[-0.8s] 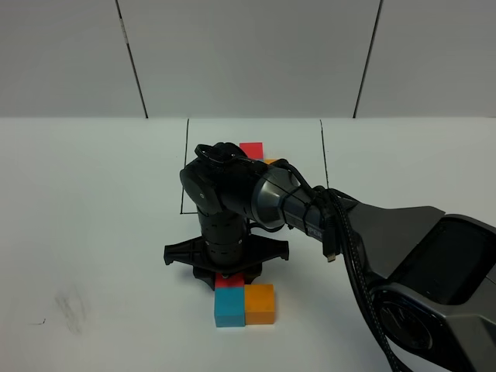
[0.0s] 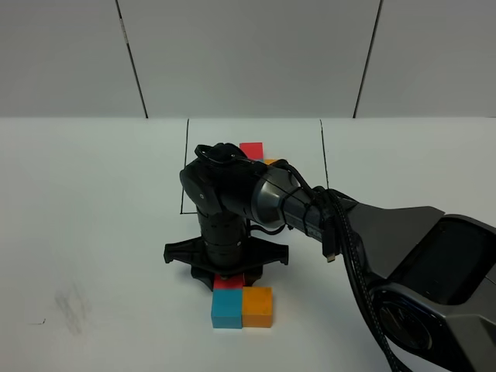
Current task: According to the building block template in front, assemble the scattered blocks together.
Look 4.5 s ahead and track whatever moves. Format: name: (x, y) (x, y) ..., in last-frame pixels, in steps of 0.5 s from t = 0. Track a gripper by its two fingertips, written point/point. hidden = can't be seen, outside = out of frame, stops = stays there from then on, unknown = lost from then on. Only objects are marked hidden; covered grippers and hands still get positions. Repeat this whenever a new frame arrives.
black robot gripper: (212, 289)/(246, 285) (195, 272)/(258, 263) (201, 166)/(268, 154) (253, 61)/(314, 43) outside outside outside outside outside outside

